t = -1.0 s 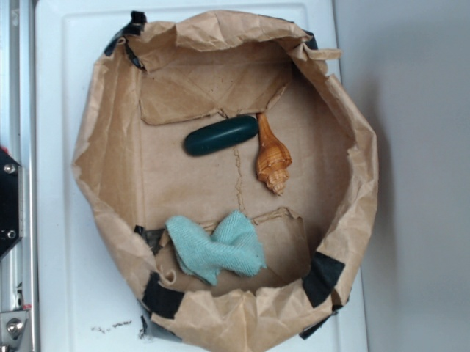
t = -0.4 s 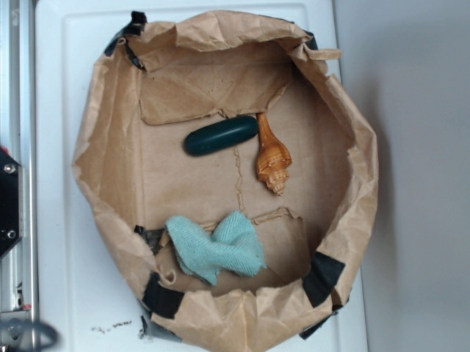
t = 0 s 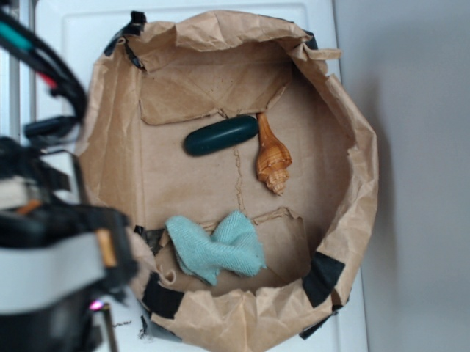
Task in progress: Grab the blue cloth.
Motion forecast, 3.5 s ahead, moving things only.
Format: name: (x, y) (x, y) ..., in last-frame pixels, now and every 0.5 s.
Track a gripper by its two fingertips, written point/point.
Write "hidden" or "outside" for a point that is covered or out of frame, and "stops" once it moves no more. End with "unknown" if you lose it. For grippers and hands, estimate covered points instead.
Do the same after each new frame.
light blue cloth: (217, 248) (217, 248) (217, 248) (216, 249) (210, 256) (208, 260) (211, 259) (216, 258)
black robot gripper: (62, 310)/(107, 297) (140, 241)/(192, 244) (182, 209)/(232, 209) (207, 211)/(250, 211) (220, 227)/(251, 227) (203, 223)/(238, 223) (194, 231)/(231, 232) (191, 245)/(226, 247)

